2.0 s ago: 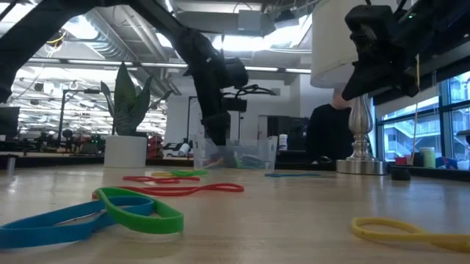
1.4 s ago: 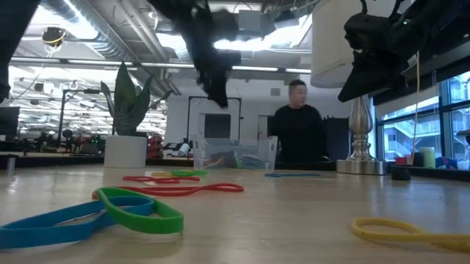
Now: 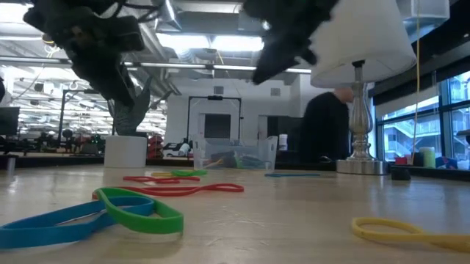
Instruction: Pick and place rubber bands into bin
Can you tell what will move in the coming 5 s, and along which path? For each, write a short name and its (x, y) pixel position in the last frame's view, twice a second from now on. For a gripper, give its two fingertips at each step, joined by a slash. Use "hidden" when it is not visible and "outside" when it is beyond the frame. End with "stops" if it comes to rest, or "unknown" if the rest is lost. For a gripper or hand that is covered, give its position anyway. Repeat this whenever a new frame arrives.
green rubber band: (189, 173) (189, 173) (189, 173) (192, 173) (195, 171) (203, 155) (198, 114) (213, 117) (243, 150) (249, 159) (249, 159)
robot's left gripper: (132, 107)/(132, 107) (119, 98)/(119, 98) (116, 96)/(116, 96) (115, 96)/(115, 96) (116, 96)/(116, 96) (116, 96)/(116, 96) (116, 96)/(116, 96) (114, 101)/(114, 101) (119, 100)/(119, 100) (133, 89)/(133, 89) (159, 97)/(159, 97)
robot's right gripper: (254, 82)/(254, 82) (187, 120)/(196, 122) (190, 175)/(202, 174) (199, 166)/(199, 166) (205, 157)/(209, 157) (209, 177)/(216, 177) (206, 126)/(206, 126) (228, 110)/(228, 110) (242, 140)/(247, 139) (243, 116)/(250, 115) (286, 84)/(286, 84)

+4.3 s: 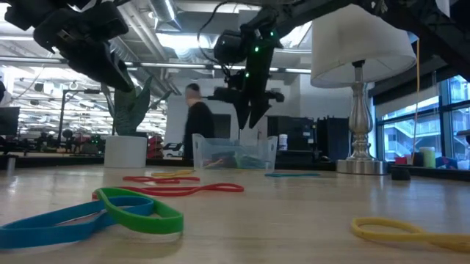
yellow rubber band: (171, 174) (171, 174) (171, 174) (171, 174) (162, 165) (193, 109) (216, 101) (213, 145) (212, 159) stops
robot's left gripper: (130, 91)/(130, 91) (143, 93)/(143, 93) (168, 109)/(168, 109) (167, 153)/(170, 154) (155, 182)/(156, 182) (201, 98)/(201, 98) (224, 88)/(224, 88) (215, 144)/(218, 144) (214, 118)/(223, 117) (213, 86)/(214, 85) (165, 96)/(165, 96)
robot's right gripper: (241, 129)/(250, 128) (258, 91)/(260, 92) (337, 92)/(338, 92) (384, 131)/(384, 131) (386, 129)/(386, 130) (380, 126)/(380, 126) (372, 121)/(372, 122) (373, 122)/(373, 123) (373, 122)/(373, 123) (397, 124)/(397, 125) outside

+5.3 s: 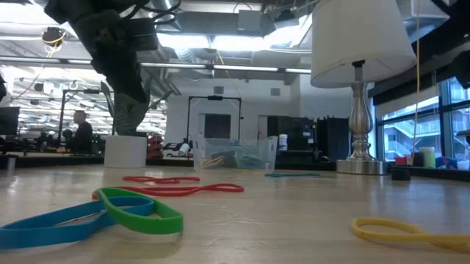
green rubber band: hidden hidden (464, 125) (279, 75) (191, 85) (209, 136) (224, 151) (231, 157) stops
robot's left gripper: (145, 103)/(145, 102) (141, 102)/(141, 101) (130, 93)/(130, 92) (125, 88)/(125, 88) (129, 86)/(129, 86) (133, 83)/(133, 83) (132, 83)/(132, 83) (135, 78)/(135, 78) (137, 74)/(137, 74) (155, 118)/(151, 115) (120, 199)/(112, 205)
robot's right gripper: outside outside outside (284, 65)/(284, 65) (196, 74)/(196, 74) (210, 132)/(212, 132) (213, 133)/(222, 133) (235, 102)/(235, 102) (308, 110)/(308, 110) (421, 130)/(421, 130) (422, 128)/(422, 128)

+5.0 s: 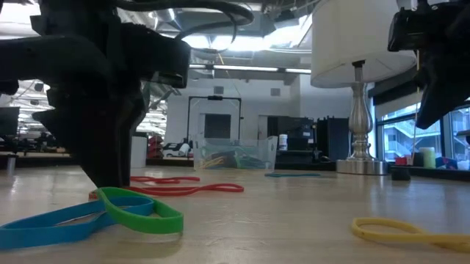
red rubber band: (169, 191) (202, 157) (282, 76) (273, 109) (264, 142) (257, 159) (254, 164) stops
robot's left gripper: (120, 199)/(112, 205) (138, 132)/(138, 132) (253, 43)/(253, 43) (252, 87)/(252, 87) (261, 136)/(261, 136) (254, 149)/(256, 149) (253, 109)/(257, 107) (263, 75)/(263, 75) (243, 112)/(243, 112) (149, 151)/(158, 150) (111, 176)/(117, 177)
robot's right gripper: (422, 128)/(422, 128) (421, 128)/(421, 128) (433, 158)/(433, 158) (422, 175)/(422, 176) (396, 176)/(397, 177) (389, 174)/(390, 175) (409, 182)/(410, 183) (438, 170)/(438, 170) outside outside outside

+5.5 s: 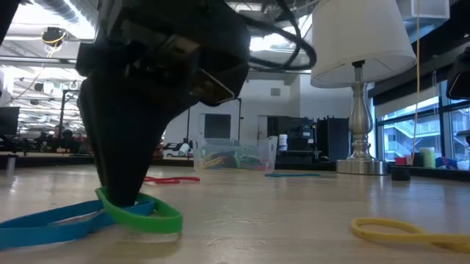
blue rubber band: (70, 222) (85, 203) (126, 173) (180, 172) (205, 186) (205, 185) (209, 152) (226, 105) (252, 101) (235, 130) (216, 151)
green rubber band: (140, 211) (154, 188) (189, 149) (224, 155) (244, 180) (237, 184) (233, 187) (228, 190) stops
robot's left gripper: (117, 203)/(122, 207) (141, 194)/(141, 195) (169, 136)/(169, 136) (206, 140)/(206, 140) (222, 143)/(227, 143) (179, 171)/(183, 175) (170, 191)/(170, 191) (213, 97)/(213, 97) (241, 101)/(241, 101) (222, 125)/(222, 125) (212, 144)/(213, 145)
robot's right gripper: outside outside outside outside outside outside outside outside outside (441, 175)/(441, 175) (398, 172)/(398, 172)

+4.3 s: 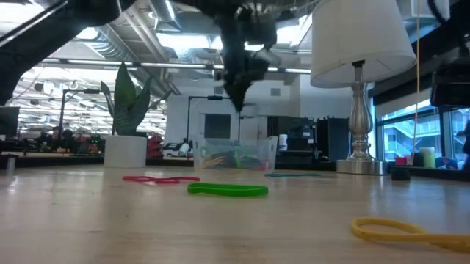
blue rubber band: (248, 117) (216, 148) (216, 154) stops
robot's left gripper: (240, 111)/(240, 111) (213, 141)/(214, 142) (214, 139)/(217, 140) (246, 108)/(249, 107) (308, 114)/(308, 114) (276, 82)/(276, 82) (150, 40)/(150, 40) (126, 46)/(126, 46) (119, 35)/(119, 35) (107, 19)/(107, 19) (108, 21)/(108, 21)
robot's right gripper: (469, 177)/(469, 178) (410, 172)/(410, 173) (391, 171)/(391, 172) (387, 158)/(387, 158) (462, 144)/(462, 144) outside outside outside outside (316, 65)/(316, 66) (234, 65)/(234, 65)

